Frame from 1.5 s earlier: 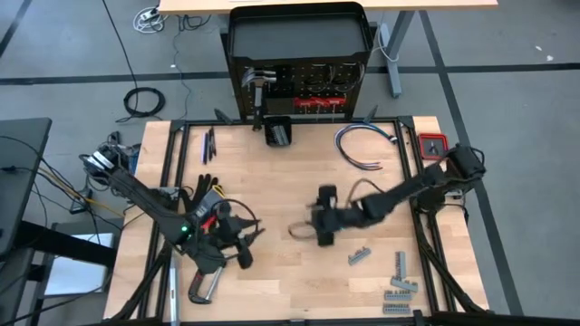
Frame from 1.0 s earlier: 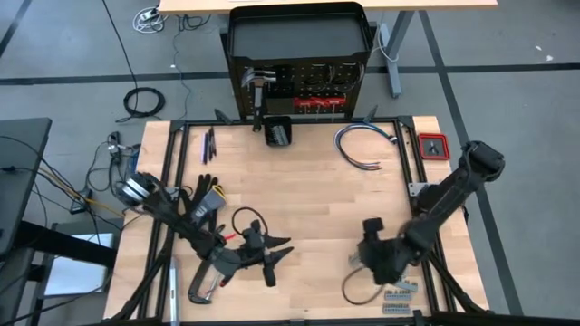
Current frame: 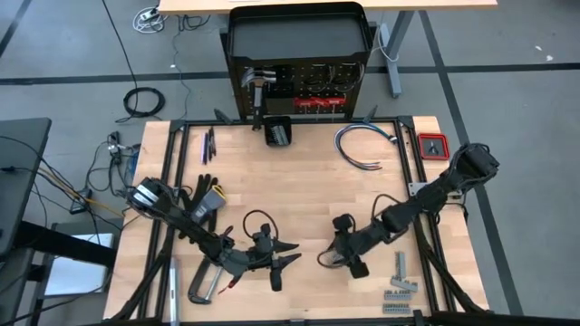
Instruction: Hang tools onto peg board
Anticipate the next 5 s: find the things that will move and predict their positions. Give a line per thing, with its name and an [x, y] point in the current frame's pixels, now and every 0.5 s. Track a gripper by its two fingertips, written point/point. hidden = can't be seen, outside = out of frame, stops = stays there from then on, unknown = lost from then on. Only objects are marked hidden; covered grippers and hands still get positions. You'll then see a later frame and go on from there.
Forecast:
grey bit holder: [342, 257] [336, 258] [330, 259] [325, 262] [322, 266] [318, 264] [307, 244] hidden hidden hidden hidden
robot's left gripper: [299, 246]/[301, 253] [296, 236]/[298, 243] [292, 229]/[296, 236] [279, 215]/[283, 221] [278, 210]/[282, 217] [279, 213]/[283, 219] [265, 229]/[269, 235] [259, 229]/[263, 234] [263, 225]/[265, 232] [270, 206]/[272, 213] [273, 195]/[275, 201]
robot's right gripper: [333, 265]/[328, 251] [340, 263]/[333, 245] [339, 258]/[333, 245] [332, 263]/[325, 252] [325, 272]/[316, 261] [322, 268]/[315, 259] [307, 251]/[305, 244] [275, 182]/[279, 175] [271, 141]/[277, 138] [270, 131]/[282, 126] [295, 163]/[301, 148]

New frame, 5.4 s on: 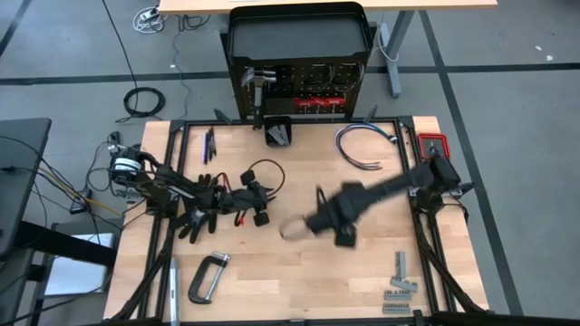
grey bit holder: [404, 284] [404, 284] [405, 283] [405, 282] [405, 282] hidden [358, 270] stops
grey bit holder: [397, 295] hidden hidden [392, 283] hidden hidden [348, 275] stops
grey bit holder: [396, 309] hidden hidden [382, 283] hidden hidden [340, 281] stops
robot's left gripper: [274, 190]/[276, 197] [292, 206]/[294, 212] [306, 224]/[307, 231] [311, 244]/[311, 251] [301, 260]/[301, 267] [300, 259]/[301, 266] [302, 254]/[302, 260] stops
robot's right gripper: [348, 225]/[349, 209] [398, 305]/[403, 283] [406, 322]/[413, 297] [369, 275]/[369, 251] [419, 315]/[423, 289] [408, 309]/[422, 291] [347, 273]/[358, 260] [397, 278]/[406, 261] [399, 287]/[410, 275] [350, 251]/[357, 239] [397, 260]/[404, 246]

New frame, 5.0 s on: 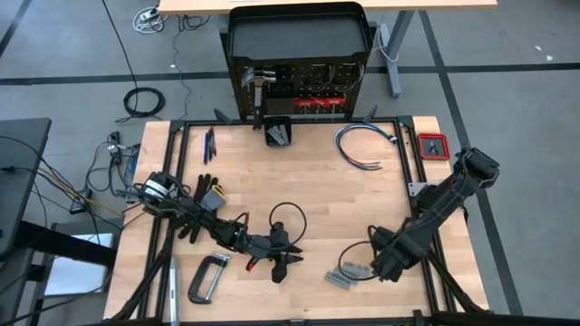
grey bit holder: hidden hidden [364, 231] [364, 231] [364, 231] [361, 229] [345, 221] [329, 212] [310, 193] hidden hidden
robot's left gripper: [302, 251]/[303, 258] [302, 252]/[303, 259] [301, 250]/[302, 257] [300, 247]/[300, 254] [305, 237]/[307, 243] [311, 222]/[313, 228] [301, 211]/[301, 220] [277, 210]/[278, 219] [266, 209]/[268, 214] [271, 218]/[273, 224] [272, 211]/[273, 218]
robot's right gripper: [397, 260]/[404, 246] [400, 252]/[402, 239] [345, 229]/[348, 219] [354, 242]/[359, 229] [362, 237]/[367, 219] [359, 235]/[362, 218] [356, 229]/[359, 218] [342, 227]/[344, 220] [292, 178]/[297, 172] [272, 135]/[281, 131] [277, 156]/[290, 142]

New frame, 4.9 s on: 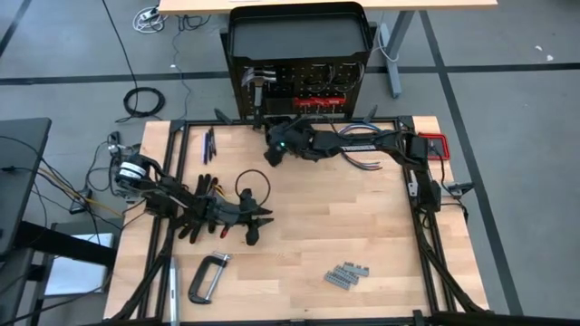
grey bit holder: [346, 275] [346, 275] [346, 275] [346, 275] [346, 275] [346, 275] [346, 275] [349, 276] [314, 264] stops
robot's left gripper: [272, 213]/[274, 219] [272, 207]/[273, 213] [272, 205]/[273, 211] [272, 205]/[273, 211] [272, 205]/[273, 211] [276, 207]/[276, 213] [282, 222]/[281, 228] [295, 244]/[295, 250] [289, 255]/[287, 262] [277, 255]/[276, 262] [280, 256]/[279, 263]
robot's right gripper: [271, 145]/[286, 133] [275, 164]/[279, 148] [281, 160]/[285, 147] [281, 142]/[287, 129] [283, 137]/[289, 124] [306, 180]/[308, 165] [341, 264]/[345, 248] [358, 279]/[362, 264] [321, 248]/[327, 238] [338, 276]/[341, 263] [340, 270]/[346, 256]

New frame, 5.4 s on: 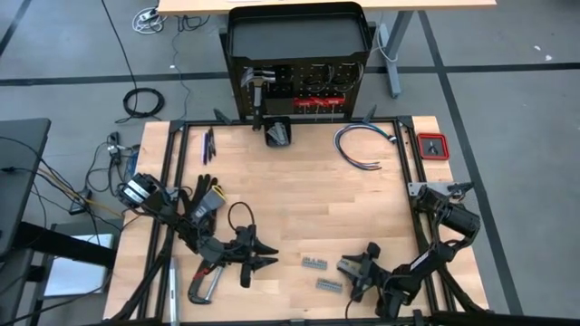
grey bit holder: [349, 268] [328, 236] [290, 168] hidden hidden hidden hidden [279, 134] [279, 134] [279, 134] hidden
robot's left gripper: [278, 252]/[278, 259] [266, 227]/[266, 233] [267, 212]/[269, 218] [270, 204]/[272, 211] [270, 207]/[271, 213] [268, 206]/[269, 212] [268, 206]/[269, 212] [273, 204]/[274, 211] [273, 201]/[275, 207] [272, 212]/[273, 218] [272, 211]/[274, 216]
robot's right gripper: [339, 267]/[343, 256] [330, 247]/[334, 240] [282, 165]/[288, 160] [269, 133]/[276, 130] [268, 125]/[282, 120] [274, 158]/[285, 147] [292, 249]/[296, 233] [309, 271]/[311, 255] [311, 269]/[311, 252] [310, 266]/[312, 251] [309, 263]/[310, 254]

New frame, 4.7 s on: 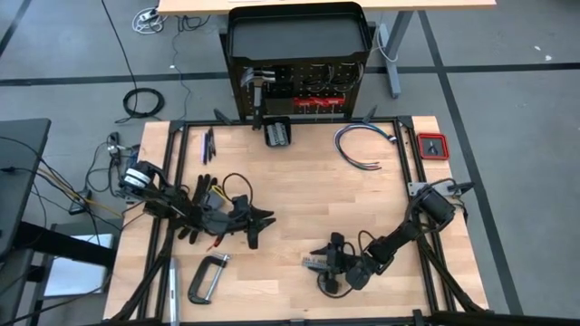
grey bit holder: [314, 264] hidden hidden hidden hidden hidden [275, 136] stops
grey bit holder: [328, 282] [324, 271] [321, 261] [317, 250] stops
robot's left gripper: [274, 213]/[276, 219] [263, 199]/[264, 205] [250, 178]/[252, 185] [250, 159]/[253, 165] [250, 153]/[253, 159] stops
robot's right gripper: [309, 263]/[312, 249] [307, 259]/[308, 252] [279, 195]/[283, 189] [273, 127]/[279, 124] [272, 125]/[282, 120] [283, 163]/[285, 153] [285, 153]/[286, 148] [279, 148]/[279, 147] [278, 145]/[278, 145] [284, 149]/[284, 149] [317, 217]/[317, 213]

